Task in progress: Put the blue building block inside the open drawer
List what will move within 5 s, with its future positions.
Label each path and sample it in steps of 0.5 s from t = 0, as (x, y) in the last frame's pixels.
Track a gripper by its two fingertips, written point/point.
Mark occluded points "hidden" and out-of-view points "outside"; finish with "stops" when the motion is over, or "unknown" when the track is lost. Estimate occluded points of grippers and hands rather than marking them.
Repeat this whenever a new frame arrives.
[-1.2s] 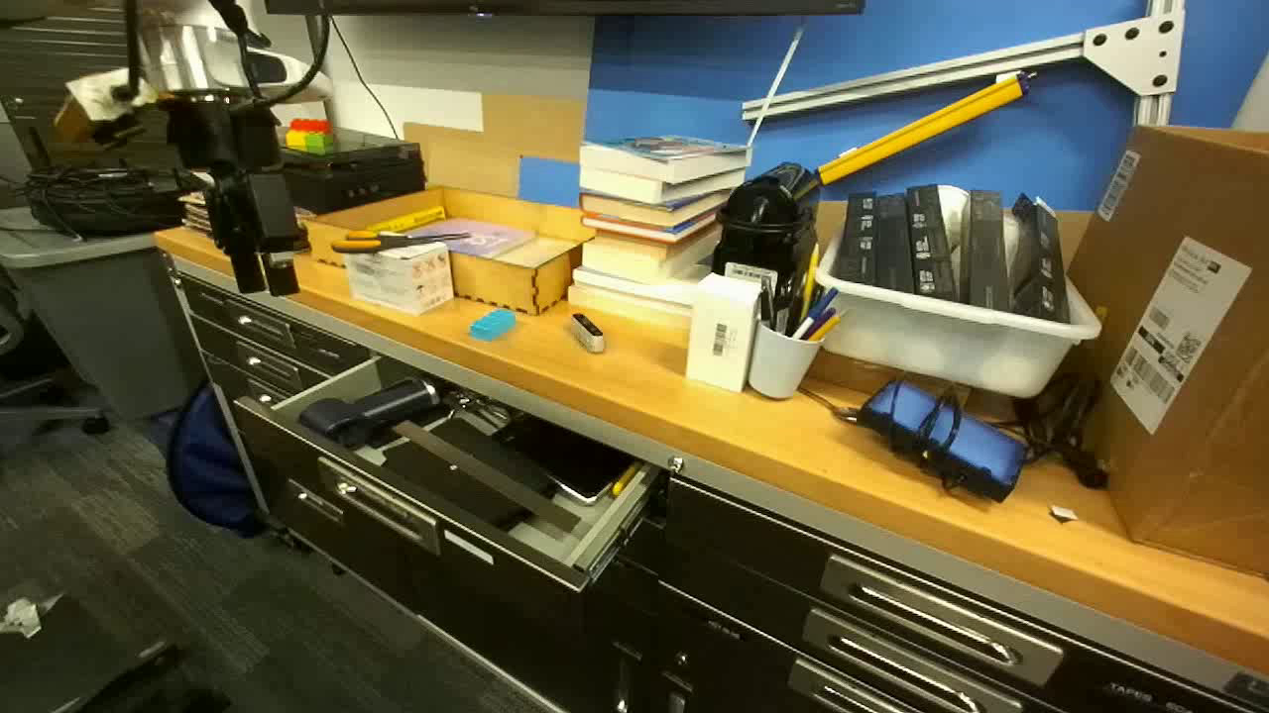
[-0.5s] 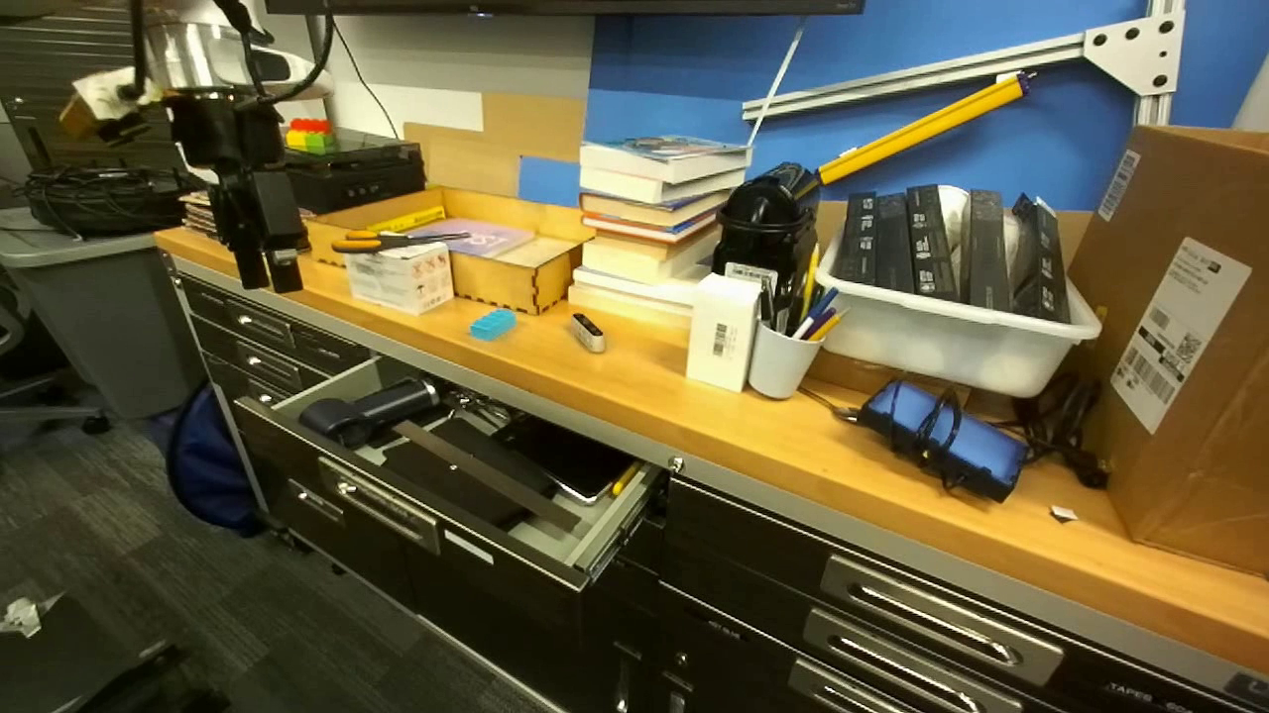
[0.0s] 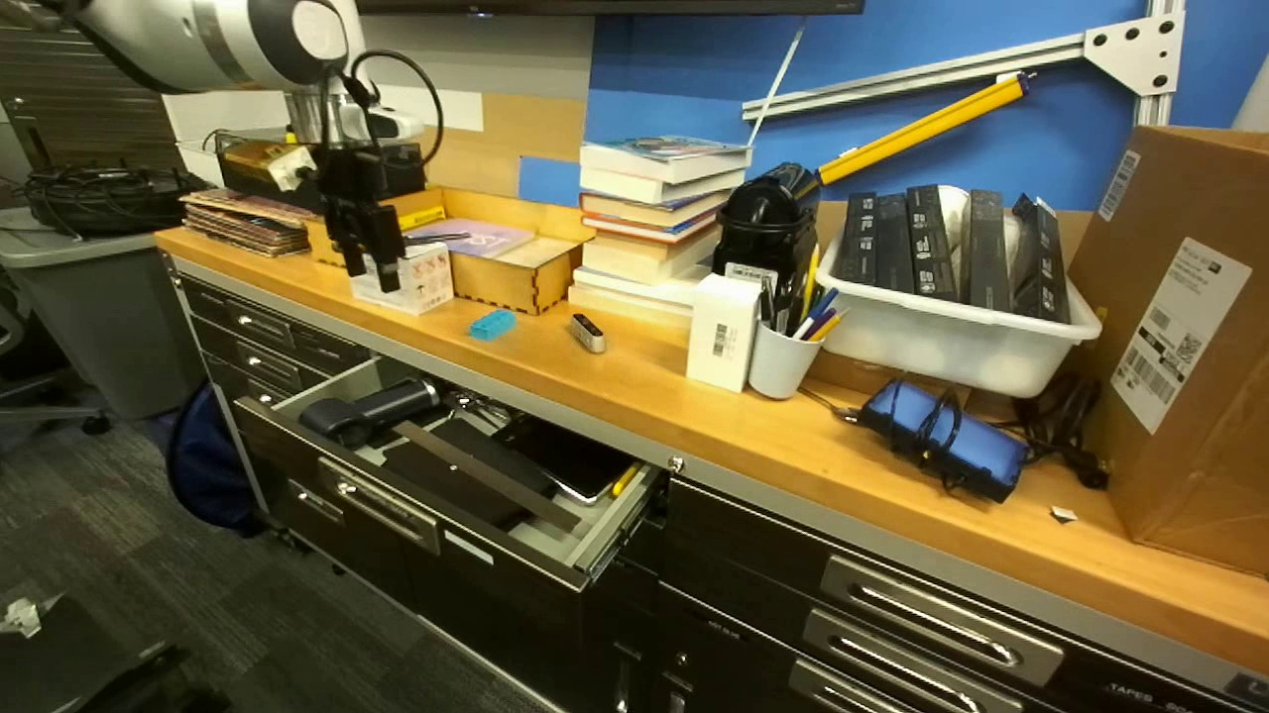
blue building block: (492, 323) (492, 323) (492, 323) (492, 323) (499, 320) (503, 319) (499, 316) (475, 328) (447, 352) (437, 418) (434, 422)
gripper: (392, 289)/(360, 276) (486, 293)/(451, 276) (500, 318)/(455, 301) (504, 329)/(479, 320) (505, 330)/(478, 319) (511, 333)/(468, 316) (498, 334)/(479, 326) (481, 340)/(470, 335) (436, 364)/(427, 358) (406, 399)/(394, 386) (391, 434)/(371, 408)

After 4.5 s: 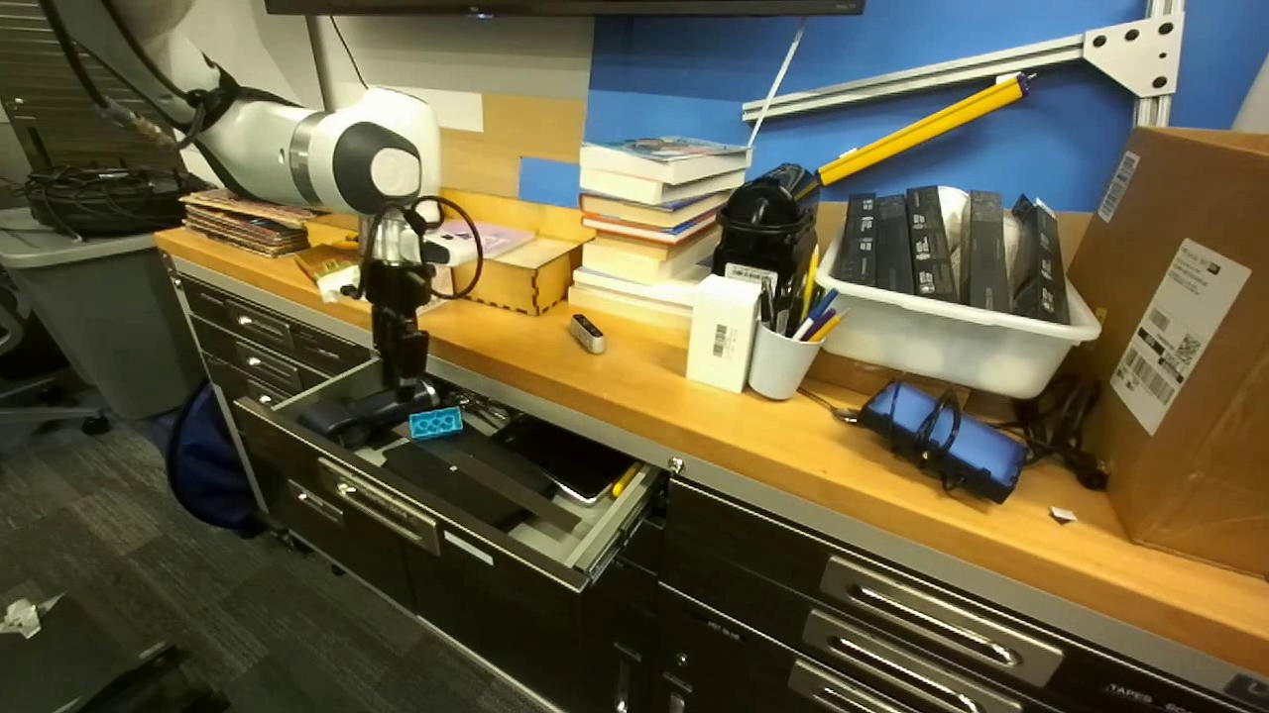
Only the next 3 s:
blue building block: (436, 422) (434, 422) (431, 422) (438, 416) (450, 406) (463, 397) hidden
black drawer with silver handle: (448, 475) (446, 477) (445, 479) (453, 475) (467, 467) (481, 460) (501, 449)
gripper: (406, 400)/(393, 386) (389, 439)/(369, 412) (354, 508)/(342, 469) (327, 527)/(307, 484) (320, 539)/(293, 493) (367, 500)/(355, 456) (423, 463)/(421, 421)

